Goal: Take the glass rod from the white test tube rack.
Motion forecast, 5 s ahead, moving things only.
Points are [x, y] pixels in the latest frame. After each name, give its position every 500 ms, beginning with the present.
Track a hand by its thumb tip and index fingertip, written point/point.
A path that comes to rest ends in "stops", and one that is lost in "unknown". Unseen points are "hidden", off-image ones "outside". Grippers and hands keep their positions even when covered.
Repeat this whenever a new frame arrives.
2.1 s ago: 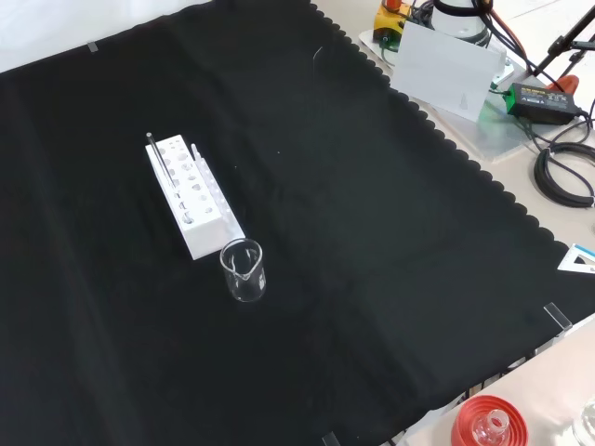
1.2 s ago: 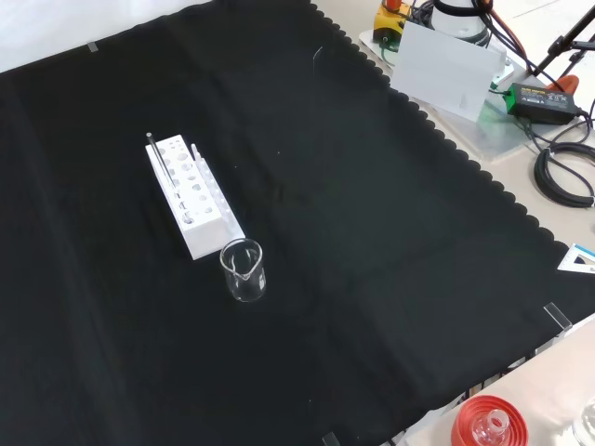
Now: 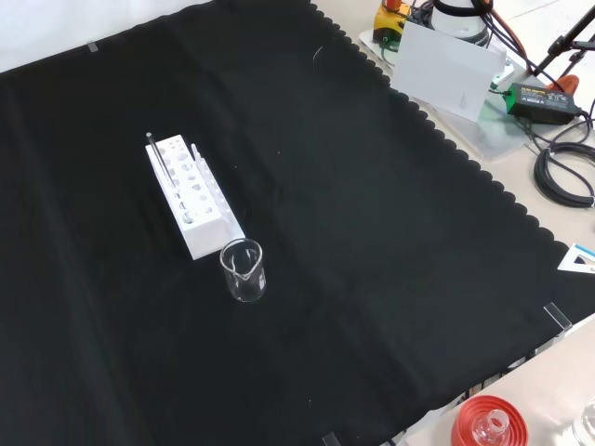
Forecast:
white five-fingered robot hand: outside outside outside [216, 27]/[133, 17] [209, 53]/[126, 49] [201, 77]/[119, 79] [191, 97]/[112, 103] [181, 117]/[105, 127] [176, 130]/[106, 144] [177, 137]/[115, 152] [177, 144]/[124, 160]

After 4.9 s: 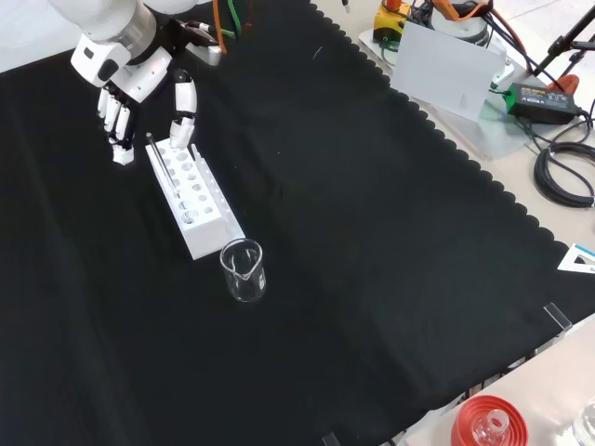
glass rod: [171, 181] [171, 181] [171, 181] [171, 181] [171, 181] [171, 181] [171, 179] [171, 176] [171, 171] [172, 160] [172, 143]
white five-fingered robot hand: [178, 144]/[124, 160] [176, 144]/[129, 160] [180, 146]/[135, 161] [179, 144]/[143, 158] [176, 145]/[146, 160] [169, 149]/[149, 160] [166, 148]/[153, 155] [169, 144]/[157, 148] [172, 138]/[161, 141] [176, 125]/[165, 129] [179, 110]/[168, 114]

